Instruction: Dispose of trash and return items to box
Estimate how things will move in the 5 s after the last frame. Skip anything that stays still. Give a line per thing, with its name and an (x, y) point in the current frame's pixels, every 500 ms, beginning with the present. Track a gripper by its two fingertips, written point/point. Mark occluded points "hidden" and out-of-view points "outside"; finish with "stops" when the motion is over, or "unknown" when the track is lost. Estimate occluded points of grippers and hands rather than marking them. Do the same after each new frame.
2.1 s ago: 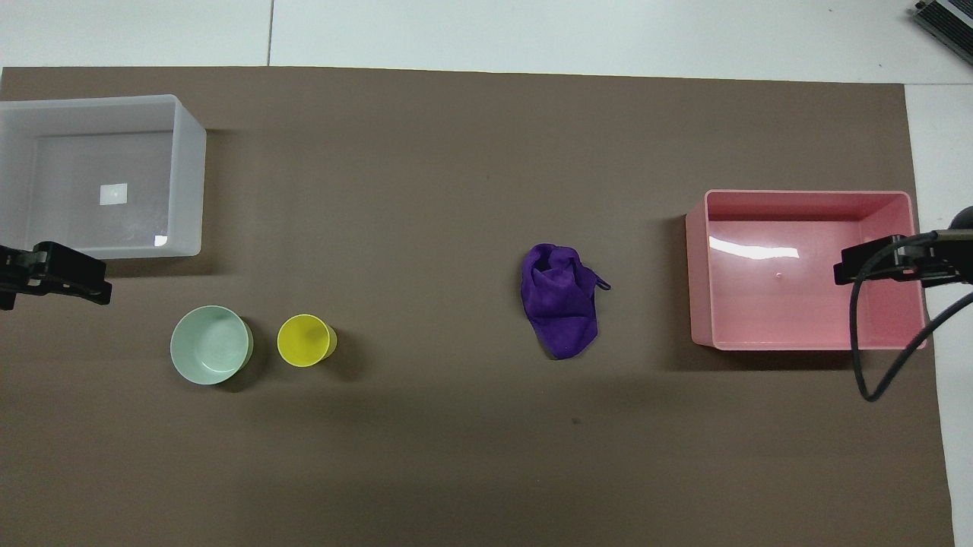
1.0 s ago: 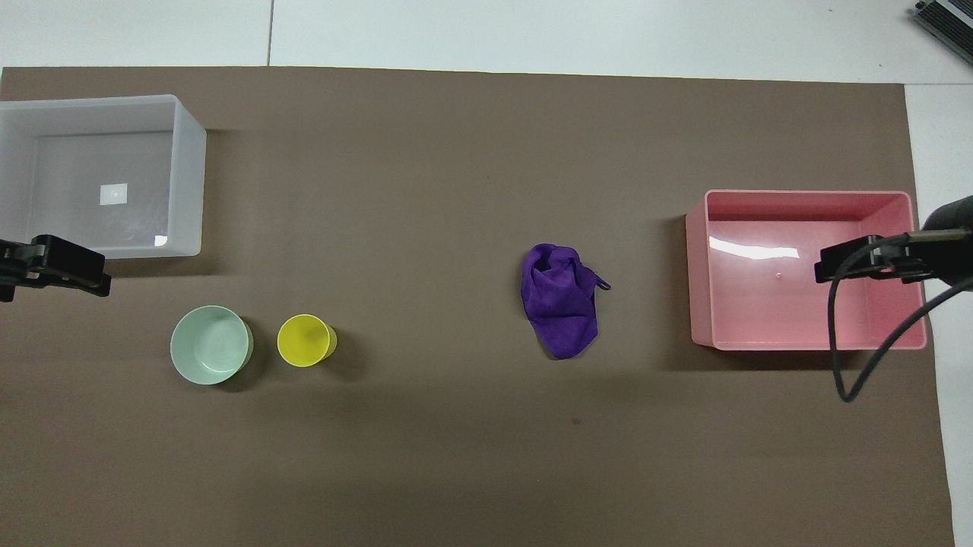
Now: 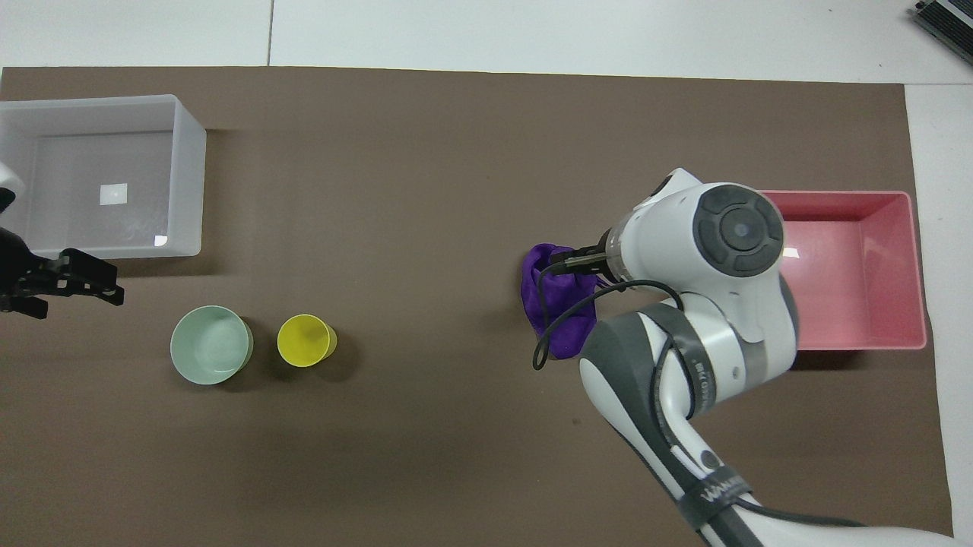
pale green bowl: (211, 345) (211, 345) (211, 345) (210, 348) (158, 313) (75, 229) (77, 180) (105, 186) (118, 187) stops
purple cloth: (559, 299) (559, 299) (559, 298) (570, 283) (647, 231) (774, 220) (787, 252) (763, 272) stops
robot's left gripper: (111, 296)/(37, 309) (177, 335)/(121, 341) (190, 351)/(149, 358) (180, 353)/(178, 353) (132, 326)/(131, 326) (16, 243)/(15, 244) (48, 186)/(47, 186) (67, 195)/(64, 197) (80, 173)/(42, 182) (119, 210)/(58, 222) (279, 313)/(221, 314)
robot's right gripper: (623, 259)/(564, 265) (599, 272)/(545, 279) (571, 286)/(545, 290) (568, 277)/(562, 276) (640, 224)/(633, 222) (817, 208)/(809, 207) (787, 248)/(781, 248) (784, 265)/(755, 265) (793, 249)/(734, 242) (868, 239)/(794, 230) (957, 265)/(869, 252)

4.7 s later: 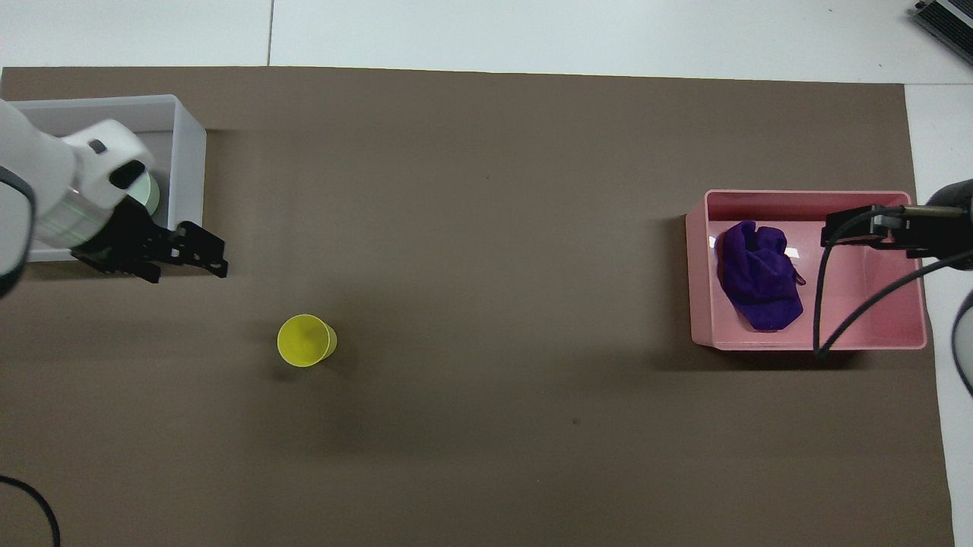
yellow cup: (306, 340) (306, 340) (301, 339) (192, 286) (103, 230) (92, 183) (109, 183) (113, 188) stops
robot's left gripper: (212, 264)/(148, 270) (297, 333)/(243, 334) (291, 340)/(279, 340) (231, 302)/(228, 303) (62, 246)/(59, 247) (76, 188)/(74, 189) (89, 191)/(87, 192) (96, 180)/(66, 188) (68, 188)/outside (94, 243)/(7, 249) (109, 267)/(23, 271)
robot's right gripper: (906, 248)/(826, 238) (970, 272)/(881, 258) (960, 271)/(872, 257) (952, 270)/(864, 258) (960, 271)/(873, 257) (959, 272)/(871, 258) (955, 273)/(868, 260) (953, 274)/(866, 261) (957, 273)/(871, 262) (957, 273)/(870, 261) (949, 269)/(864, 260)

